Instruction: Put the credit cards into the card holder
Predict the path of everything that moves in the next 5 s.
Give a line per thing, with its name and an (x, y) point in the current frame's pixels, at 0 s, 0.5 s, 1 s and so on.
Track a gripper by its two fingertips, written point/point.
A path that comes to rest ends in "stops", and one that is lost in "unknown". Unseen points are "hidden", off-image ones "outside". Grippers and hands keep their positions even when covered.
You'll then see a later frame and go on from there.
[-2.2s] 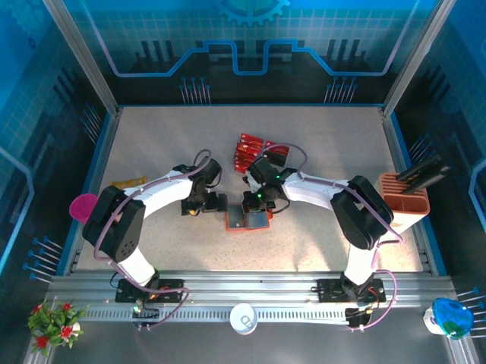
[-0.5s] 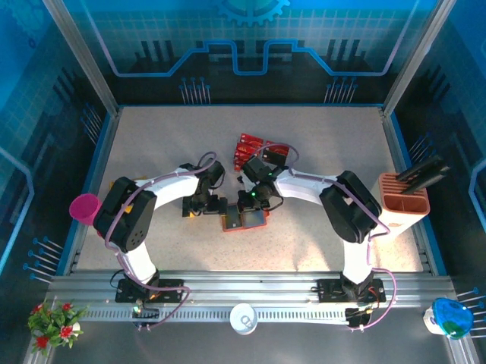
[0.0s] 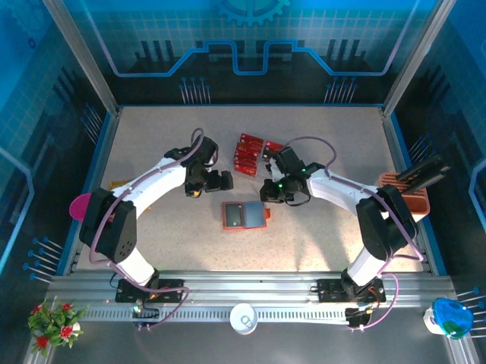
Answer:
robot's left gripper: (202, 192)/(227, 188) (225, 205)/(250, 203) (221, 214)/(246, 213) (221, 213)/(247, 213) (218, 216)/(243, 217) (218, 216)/(242, 218) (217, 216)/(242, 218) (216, 208)/(241, 212) (214, 207)/(240, 213) (214, 208)/(239, 214) (214, 213)/(237, 219)
robot's right gripper: (262, 199)/(263, 199) (261, 205)/(262, 205) (260, 205)/(261, 205) (253, 209)/(254, 209) (253, 209)/(253, 209) (252, 206)/(257, 207) (252, 207)/(257, 207) (254, 207)/(254, 207) (249, 209)/(249, 210) stops

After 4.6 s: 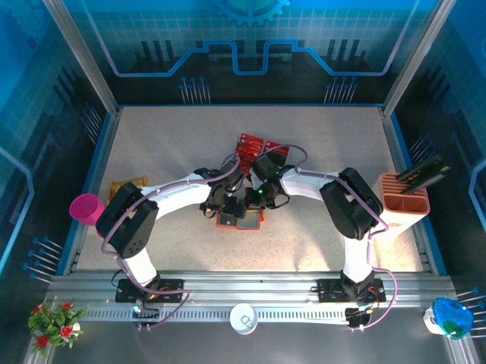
robot's left gripper: (214, 209)/(239, 214) (214, 213)/(237, 219) (214, 213)/(236, 219) (214, 213)/(236, 219) (214, 213)/(236, 218) (196, 190)/(222, 188) (191, 190)/(217, 185) (191, 190)/(216, 185) (195, 192)/(220, 187) (198, 192)/(222, 187) (204, 194)/(229, 190)
robot's right gripper: (246, 210)/(247, 210) (247, 206)/(248, 207) (249, 207)/(254, 208) (246, 208)/(250, 208) (243, 207)/(246, 208) (229, 202)/(237, 204) (219, 211)/(227, 213) (221, 206)/(229, 208) (250, 199)/(260, 200) (259, 211)/(267, 211) (269, 207)/(270, 207)

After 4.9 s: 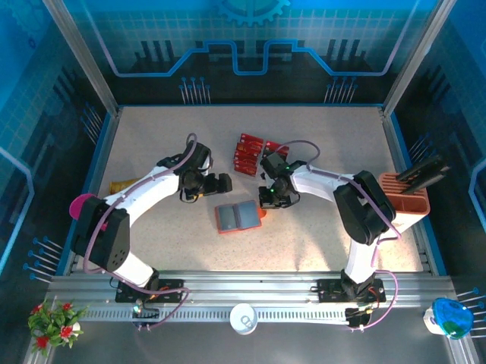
red card holder with clear sleeves: (238, 217) (247, 212) stops
black credit card: (227, 218) (236, 212) stops
red credit card: (245, 168) (245, 168) (245, 168) (245, 168) (245, 168) (245, 167) (246, 164) (246, 161) (248, 169) (250, 185) (252, 197)
robot's left gripper: (203, 194)/(228, 189) (206, 194)/(230, 189) (207, 192)/(231, 188) (204, 193)/(228, 188) (201, 196)/(225, 190) (199, 197)/(223, 191) (199, 197)/(223, 191) (199, 196)/(223, 191) (208, 199)/(233, 198) (211, 204)/(236, 207) (206, 210)/(231, 214)
robot's right gripper: (265, 208)/(265, 208) (272, 205)/(280, 206) (255, 157)/(264, 156) (245, 161)/(252, 158) (243, 166)/(248, 162) (246, 167)/(248, 164) (245, 168)/(245, 167) (238, 156)/(238, 156) (263, 170)/(264, 170) (265, 201)/(266, 201) (257, 199)/(257, 199)

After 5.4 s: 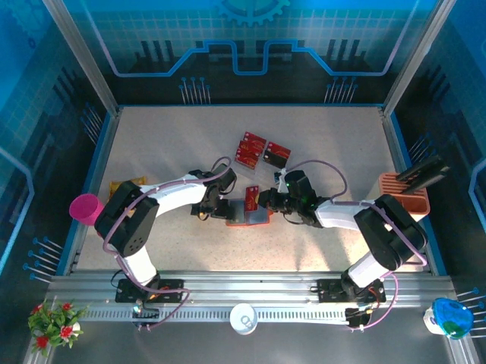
red credit card: (251, 199) (251, 202) (250, 206) (250, 209) (251, 211) (245, 211) (243, 212) (243, 212) (240, 212) stops
robot's left gripper: (204, 213)/(229, 217) (204, 213)/(229, 218) (204, 214)/(229, 218) (204, 214)/(229, 218) (204, 214)/(229, 218) (204, 214)/(229, 218) (203, 212)/(229, 215) (197, 210)/(223, 208) (197, 211)/(223, 210) (198, 211)/(223, 209) (193, 211)/(219, 211)
robot's right gripper: (257, 199)/(257, 200) (257, 203)/(257, 203) (255, 206)/(255, 206) (256, 210)/(257, 211) (257, 212)/(257, 213) (252, 213)/(252, 213) (248, 211)/(253, 212) (248, 205)/(248, 205) (242, 210)/(242, 210) (240, 206)/(240, 206) (246, 210)/(246, 210)

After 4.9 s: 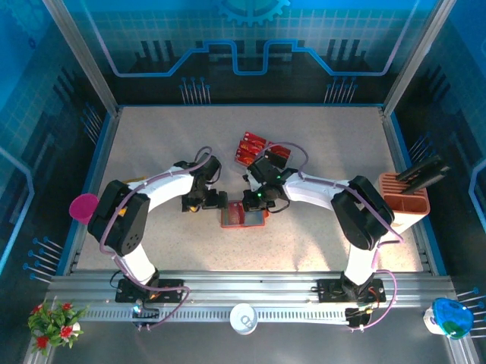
robot's left gripper: (195, 209)/(221, 208) (191, 214)/(217, 214) (191, 214)/(217, 214) (190, 212)/(216, 211) (188, 211)/(214, 211) (189, 212)/(215, 212) (189, 212)/(215, 212) (189, 212)/(214, 212) (190, 193)/(216, 191) (203, 193)/(229, 191) (215, 204)/(241, 203)
robot's right gripper: (246, 209)/(246, 209) (244, 212)/(244, 212) (239, 214)/(239, 214) (239, 211)/(239, 211) (240, 207)/(241, 207) (238, 209)/(238, 209) (234, 210)/(235, 210) (232, 210)/(233, 210) (251, 192)/(252, 193) (255, 194)/(256, 194) (253, 203)/(253, 203)

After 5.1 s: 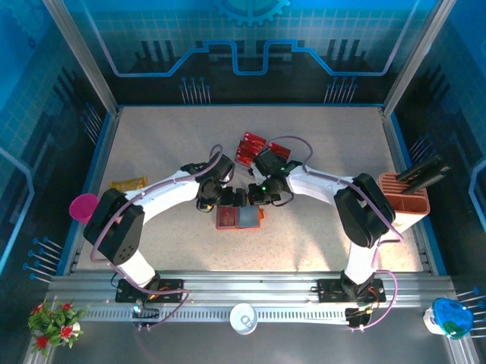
robot's left gripper: (216, 205)/(241, 204) (215, 213)/(240, 214) (215, 214)/(240, 215) (214, 214)/(239, 216) (214, 214)/(239, 217) (214, 214)/(238, 217) (213, 214)/(238, 216) (208, 212)/(234, 215) stops
robot's right gripper: (252, 203)/(252, 203) (251, 208)/(251, 208) (247, 208)/(247, 208) (249, 207)/(251, 207) (249, 209)/(255, 209) (247, 210)/(252, 210) (247, 211)/(247, 211) (243, 205)/(243, 205) (243, 202)/(245, 203) (242, 205)/(247, 206) (241, 208)/(246, 209)

